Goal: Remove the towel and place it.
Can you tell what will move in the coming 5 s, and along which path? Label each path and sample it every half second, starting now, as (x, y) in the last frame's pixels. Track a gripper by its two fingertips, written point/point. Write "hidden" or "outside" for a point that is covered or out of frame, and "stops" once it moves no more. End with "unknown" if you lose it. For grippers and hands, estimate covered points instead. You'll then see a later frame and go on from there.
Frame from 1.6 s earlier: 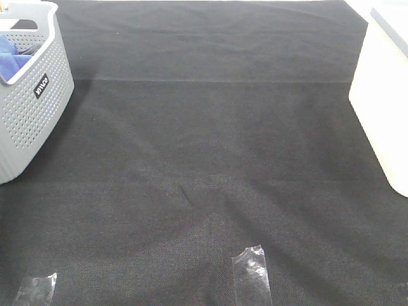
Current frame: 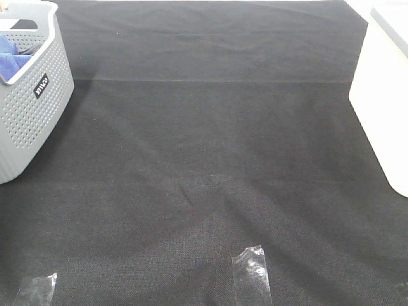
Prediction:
blue towel: (9, 61) (9, 60) (8, 56) (18, 35) (66, 29) (84, 44) (94, 50) (104, 57) (112, 61) (117, 62) (132, 62)
right gripper: outside outside outside outside outside (322, 100)/(354, 69) (250, 105)/(276, 72) (178, 111)/(198, 75) (156, 119)/(176, 88) (161, 123)/(177, 105) (190, 107)/(194, 102)

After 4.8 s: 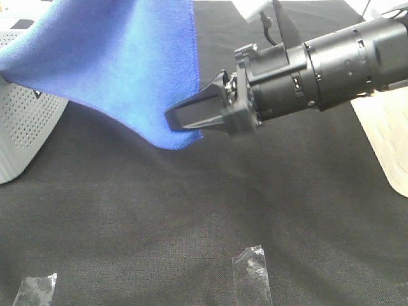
blue towel: (120, 62) (150, 62) (182, 63) (214, 63) (236, 61) (231, 53) (219, 52) (208, 51) (213, 49) (222, 48) (232, 48)
right gripper: (167, 119)/(171, 115) (226, 90)/(228, 82) outside outside outside outside outside outside outside outside outside

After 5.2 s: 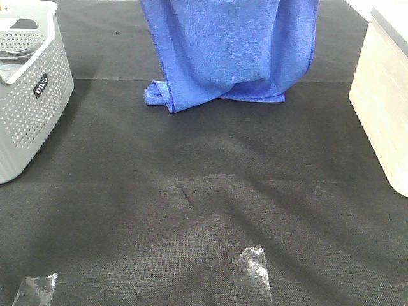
blue towel: (229, 48) (222, 50) (224, 70) (227, 92) (229, 116) (228, 150) (227, 183) (227, 211) (230, 213) stops
left gripper: outside outside outside outside (63, 142)/(69, 132) (65, 196)/(72, 186) (67, 250)/(74, 239) (69, 293)/(76, 282) outside outside outside

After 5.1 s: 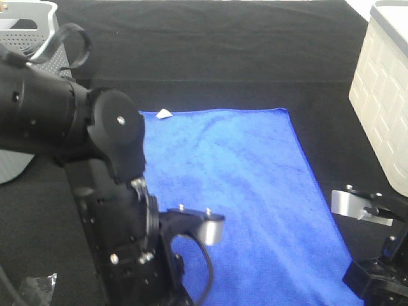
left gripper: outside outside outside (96, 139)/(140, 148) (93, 99)/(132, 101) (104, 101)/(140, 100) (114, 107)/(148, 105) (117, 117)/(150, 115) (123, 123)/(156, 122) (145, 121)/(177, 124) (163, 124)/(167, 126)
right gripper: outside outside outside (309, 103)/(357, 90) (283, 72)/(326, 71) (270, 81)/(310, 83) (263, 97)/(302, 100) (267, 109)/(303, 112) (266, 117)/(300, 121) (253, 118)/(283, 118) (265, 120)/(270, 118)

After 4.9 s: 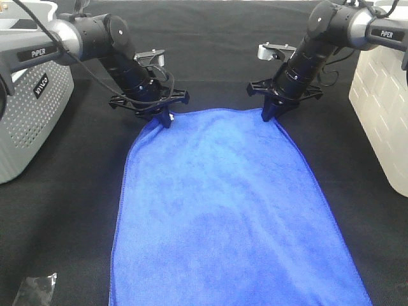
blue towel: (232, 217) (232, 217) (236, 201) (238, 196) (238, 195) (239, 198) (239, 202) stops
left gripper: (163, 124)/(168, 126) (161, 124)/(165, 126) (163, 80)/(167, 80) (167, 65)/(171, 65) (171, 62)/(176, 62) (174, 69)/(178, 69) (176, 78)/(181, 77) (173, 74)/(181, 73) (171, 71)/(180, 69) (174, 75)/(181, 73) (177, 75)/(182, 72)
right gripper: (265, 120)/(270, 119) (266, 119)/(271, 117) (272, 68)/(277, 67) (272, 55)/(278, 54) (271, 56)/(276, 56) (271, 65)/(277, 65) (270, 74)/(277, 74) (270, 70)/(281, 70) (275, 66)/(294, 62) (279, 68)/(302, 62) (279, 68)/(302, 62)

